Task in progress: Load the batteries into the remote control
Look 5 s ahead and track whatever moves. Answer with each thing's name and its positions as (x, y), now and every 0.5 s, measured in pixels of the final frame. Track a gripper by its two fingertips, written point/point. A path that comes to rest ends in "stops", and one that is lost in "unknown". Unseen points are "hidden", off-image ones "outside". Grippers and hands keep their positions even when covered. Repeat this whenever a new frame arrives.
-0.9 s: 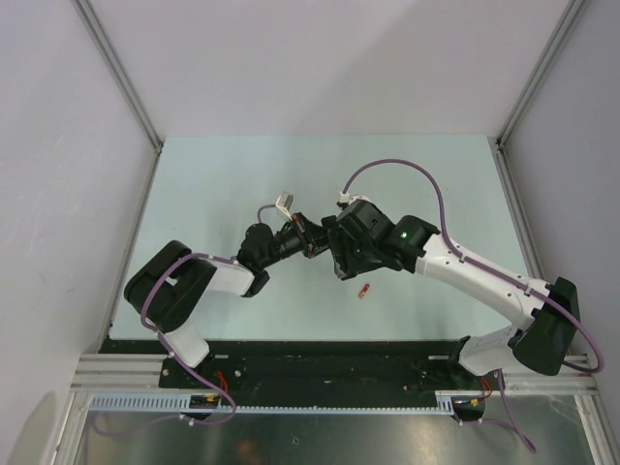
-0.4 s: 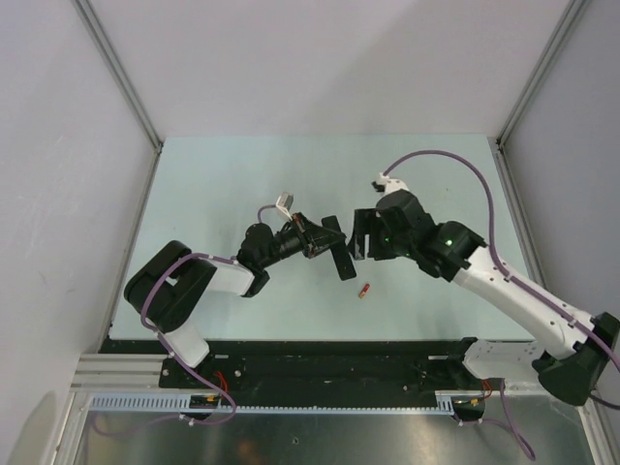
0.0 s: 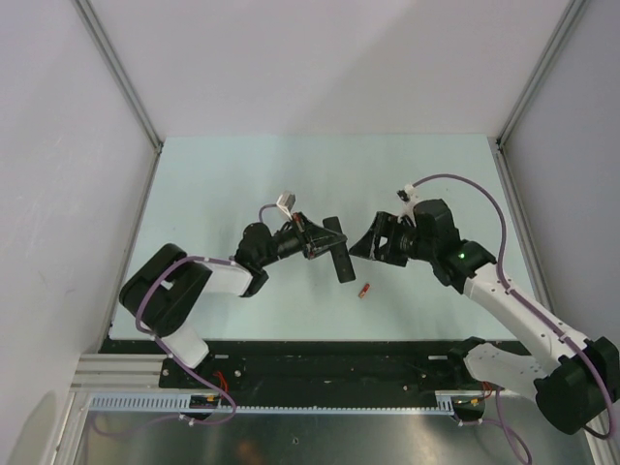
black remote control: (339, 250) (338, 249) (338, 248) (338, 248) (339, 249) (340, 251) (341, 256) (341, 256) (342, 258) (337, 260) (305, 238)
robot's left gripper: (346, 238)/(346, 237) (346, 236)/(346, 235) (346, 236)/(346, 236) (346, 237)/(346, 236) (346, 237)/(347, 236) (351, 239)/(351, 239) (350, 244)/(350, 244) (351, 246)/(351, 245) (349, 244)/(349, 244) (352, 261)/(352, 260) (322, 211)/(323, 211)
robot's right gripper: (351, 251)/(370, 255) (342, 258)/(352, 261) (336, 263)/(341, 264) (336, 264)/(339, 264) (336, 264)/(338, 264) (339, 265)/(340, 266) (340, 269)/(341, 269) (339, 269)/(340, 270) (339, 266)/(339, 267) (343, 246)/(348, 248) (371, 241)/(388, 242)

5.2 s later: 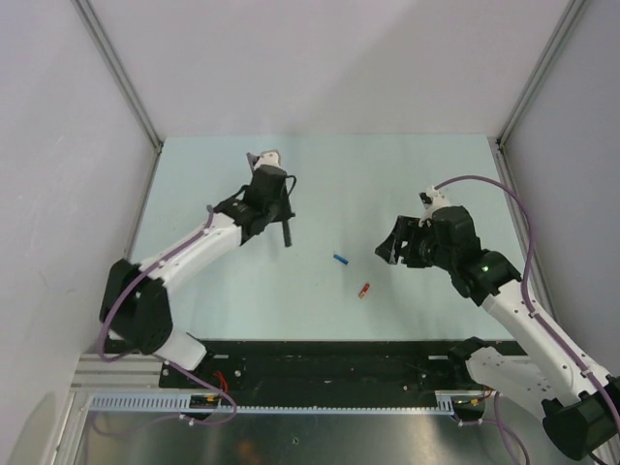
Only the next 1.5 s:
black remote control: (285, 222) (266, 234) (275, 240) (281, 243)
robot's left gripper: (286, 209)/(288, 208) (264, 223)/(265, 224) (276, 235)/(285, 236) (255, 201)/(289, 199)
robot's right gripper: (378, 250)/(399, 251) (384, 253)/(407, 254) (386, 256)/(410, 257) (388, 256)/(412, 256)

